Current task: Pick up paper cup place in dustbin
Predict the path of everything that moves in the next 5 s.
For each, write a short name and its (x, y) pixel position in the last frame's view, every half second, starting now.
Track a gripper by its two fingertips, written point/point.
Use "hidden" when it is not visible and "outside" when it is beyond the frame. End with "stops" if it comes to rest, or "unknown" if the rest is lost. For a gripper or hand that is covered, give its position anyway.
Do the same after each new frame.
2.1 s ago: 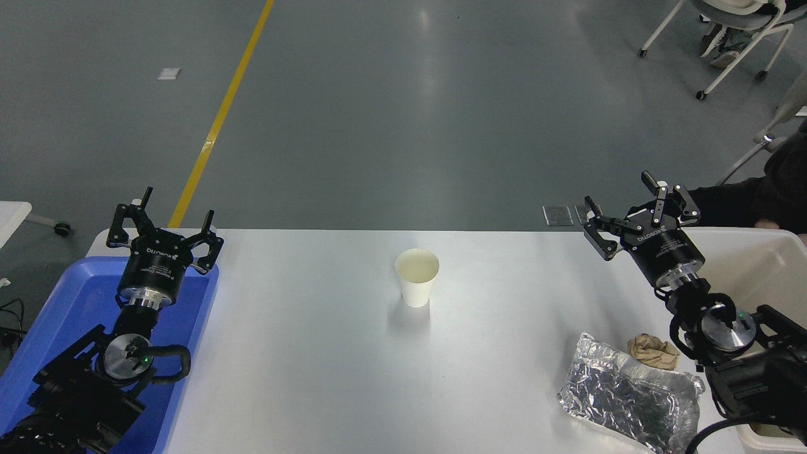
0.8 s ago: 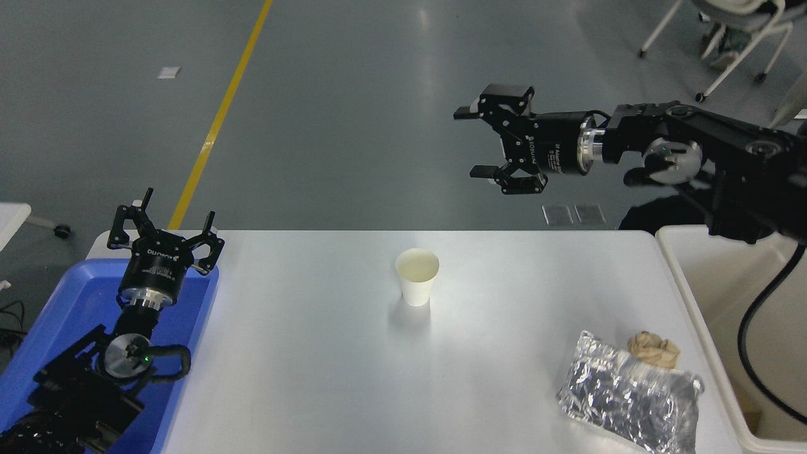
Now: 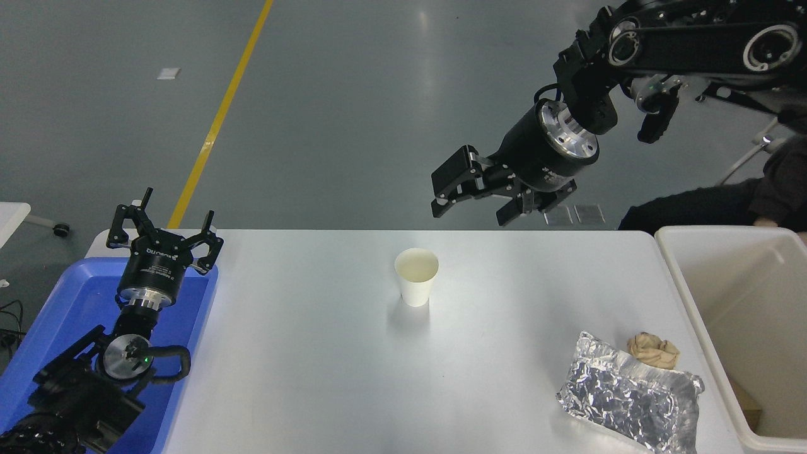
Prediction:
robot's right gripper: (441, 214)/(502, 221) (509, 259)/(579, 254) (511, 267)/(579, 258) (465, 237)/(520, 234) (457, 235)/(506, 242) (429, 247)/(473, 264) (423, 275)/(464, 297) (423, 272)/(460, 298) (432, 281)/(466, 307) (443, 294)/(455, 303) (445, 295)/(445, 295)

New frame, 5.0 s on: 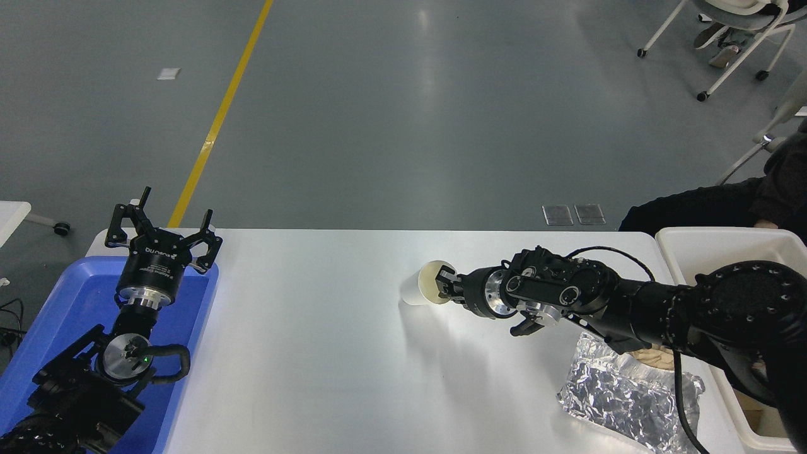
white paper cup: (426, 284) (426, 231) (464, 164) (503, 107) (723, 103) hidden hidden (774, 304) (728, 351) hidden hidden
robot's right gripper: (445, 295)/(445, 295) (425, 246)/(425, 246) (499, 150)/(499, 150) (566, 95)/(566, 95) outside outside outside (785, 332)/(785, 332) (768, 316)/(790, 366) (731, 224)/(776, 260) (600, 220)/(660, 233)

